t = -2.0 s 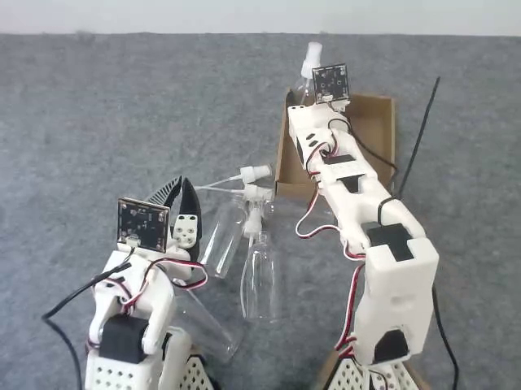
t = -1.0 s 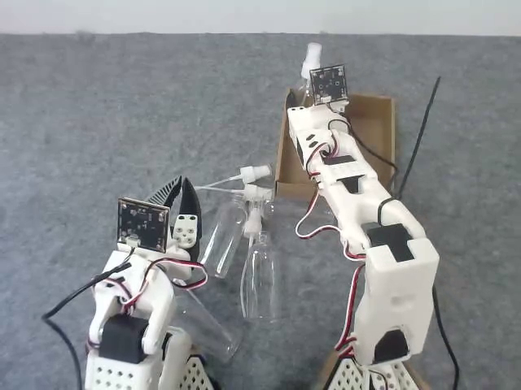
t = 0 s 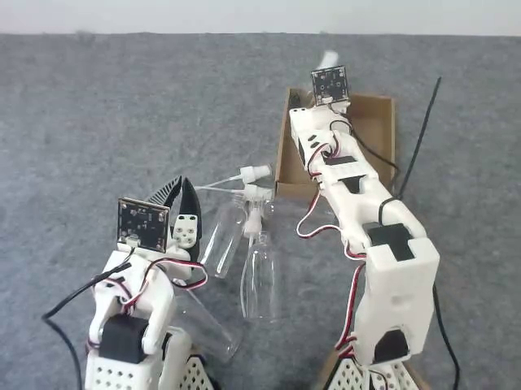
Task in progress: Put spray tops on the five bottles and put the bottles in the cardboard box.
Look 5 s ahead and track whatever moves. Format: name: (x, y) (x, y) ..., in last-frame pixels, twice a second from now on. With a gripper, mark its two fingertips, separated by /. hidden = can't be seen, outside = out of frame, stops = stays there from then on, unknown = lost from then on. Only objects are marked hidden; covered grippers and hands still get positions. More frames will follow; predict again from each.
right gripper: (294, 92)/(335, 89) (295, 86)/(337, 83) (297, 69)/(341, 67) (302, 41)/(350, 40) (289, 127)/(331, 112) (282, 172)/(317, 150) (278, 202)/(305, 175) (274, 225)/(296, 195) (273, 223)/(294, 194) (270, 219)/(292, 190) (265, 222)/(288, 192)

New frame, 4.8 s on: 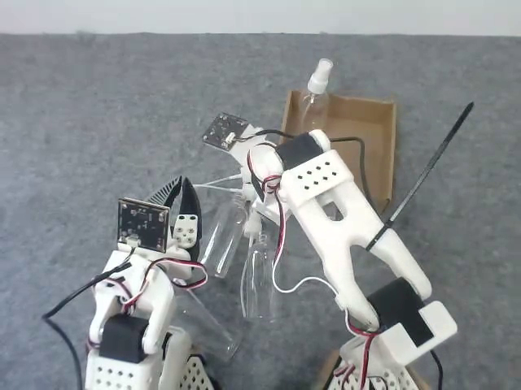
white spray top with tube: (245, 175) (245, 175) (245, 175) (245, 175) (245, 175) (245, 175) (245, 175) (244, 175) (220, 173) (163, 181) (130, 216)
clear plastic bottle: (262, 279) (261, 279) (260, 280) (258, 286) stops
left gripper: (181, 176)/(186, 177) (181, 176)/(186, 178) (183, 178)/(188, 179) (181, 177)/(186, 178) (181, 175)/(186, 175) (204, 168)/(211, 170) (223, 157)/(234, 163) (243, 166)/(254, 178) (226, 162)/(235, 170) (176, 158)/(187, 166) (143, 194)/(156, 200)
right gripper: (268, 214)/(290, 185) (261, 232)/(284, 203) (261, 232)/(280, 206) (280, 229)/(293, 204) (313, 223)/(322, 198) (339, 236)/(345, 211) (341, 239)/(348, 214) (341, 239)/(348, 214) (341, 239)/(348, 214) (341, 239)/(348, 214) (339, 243)/(346, 217)

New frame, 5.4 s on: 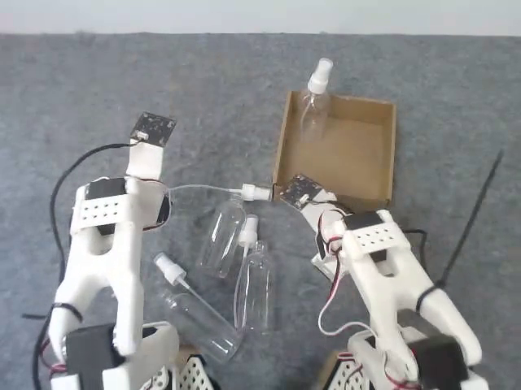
clear plastic bottle: hidden (443, 241) (461, 232) (461, 232) (461, 232) (467, 222) (462, 219) hidden hidden hidden hidden
white spray top with tube: hidden hidden (182, 213) (186, 219) (185, 216) (168, 197) (160, 237) (164, 241) stops
left gripper: (137, 218)/(151, 223) (154, 219)/(168, 225) (179, 202)/(195, 209) (183, 200)/(200, 206) (183, 199)/(198, 205) (169, 175)/(185, 180) (156, 208)/(172, 210) (159, 215)/(174, 218) stops
right gripper: (329, 257)/(337, 232) (399, 252)/(412, 228) (444, 241)/(461, 218) (444, 241)/(461, 218) (444, 241)/(461, 218) (450, 230)/(467, 207) (446, 227)/(464, 206) (442, 210)/(461, 190) (434, 223)/(456, 206) (442, 213)/(465, 197) (444, 214)/(467, 199)

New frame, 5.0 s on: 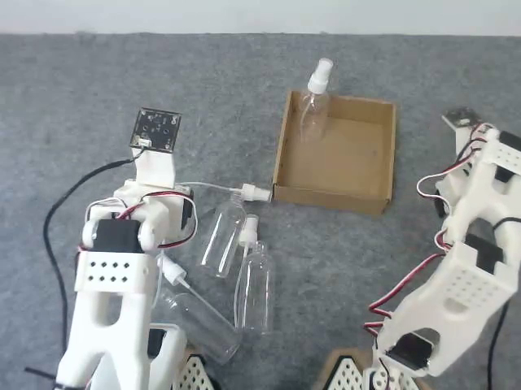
clear plastic bottle: hidden hidden hidden hidden hidden (248, 227) (233, 233) (229, 234) (229, 236) stops
white spray top with tube: (164, 241) (164, 241) (164, 241) (164, 241) (148, 185) (137, 141) (146, 118) (172, 127) (191, 158) (206, 190) (211, 199)
left gripper: (159, 215)/(174, 218) (159, 215)/(174, 218) (159, 215)/(174, 218) (159, 215)/(174, 217) (140, 142)/(162, 143) (110, 99)/(135, 92) (114, 76)/(139, 67) (146, 86)/(169, 78) (170, 121)/(193, 117) (188, 148)/(215, 150) (182, 144)/(205, 148)
right gripper: (444, 214)/(467, 199) (448, 244)/(471, 228) (445, 243)/(469, 228) (443, 227)/(468, 212) (339, 192)/(367, 176) (247, 214)/(274, 190) (204, 228)/(229, 196) (197, 229)/(222, 197) stops

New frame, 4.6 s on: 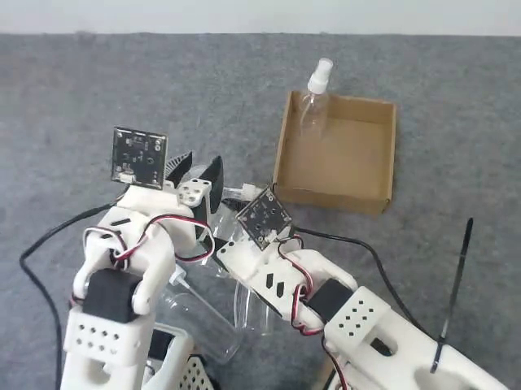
clear plastic bottle: (230, 239) (230, 239) (231, 241) (250, 211) (252, 169) (252, 184) (302, 156) (365, 119) stops
white spray top with tube: (208, 196) (212, 200) (216, 206) (234, 169) (243, 117) (241, 137) (301, 118) (370, 85) (372, 87) stops
left gripper: (191, 151)/(220, 155) (179, 142)/(201, 146) (196, 154)/(216, 159) (140, 156)/(179, 158) (204, 189)/(262, 219) (197, 185)/(252, 214) (197, 185)/(251, 208) (196, 187)/(240, 203) (196, 188)/(225, 198) (196, 188)/(210, 192) (196, 188)/(204, 190)
right gripper: (195, 230)/(222, 200) (195, 230)/(222, 200) (196, 232)/(222, 201) (217, 197)/(247, 173) (223, 146)/(258, 126) (219, 163)/(256, 142) (276, 136)/(313, 121) (348, 98)/(380, 95) (351, 96)/(382, 94) stops

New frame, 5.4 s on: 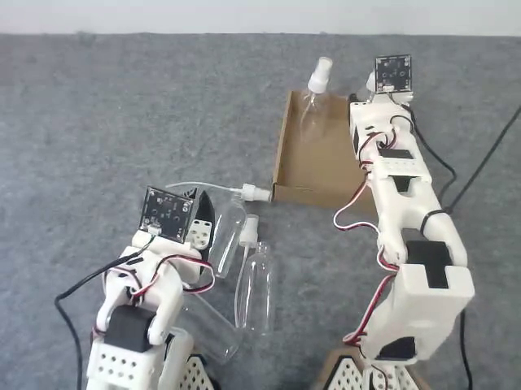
clear plastic bottle: (257, 288) (257, 288) (257, 288) (257, 288) (257, 288) (257, 288) (257, 288) (261, 283) (304, 266) (403, 246) hidden
left gripper: (196, 188)/(204, 190) (196, 188)/(204, 190) (196, 188)/(204, 190) (182, 185)/(190, 186) (182, 185)/(190, 186) (173, 184)/(179, 185) (164, 181)/(170, 181) (164, 181)/(171, 181) (164, 179)/(171, 179) (204, 195)/(217, 199) (245, 214)/(263, 228)
right gripper: (352, 93)/(382, 93) (354, 93)/(396, 93) (357, 97)/(409, 97) (354, 71)/(419, 67) (320, 130)/(377, 110) (247, 237)/(290, 214) (230, 274)/(274, 251) (243, 277)/(276, 262) (285, 261)/(314, 249) (387, 230)/(418, 225) (450, 220)/(480, 219)

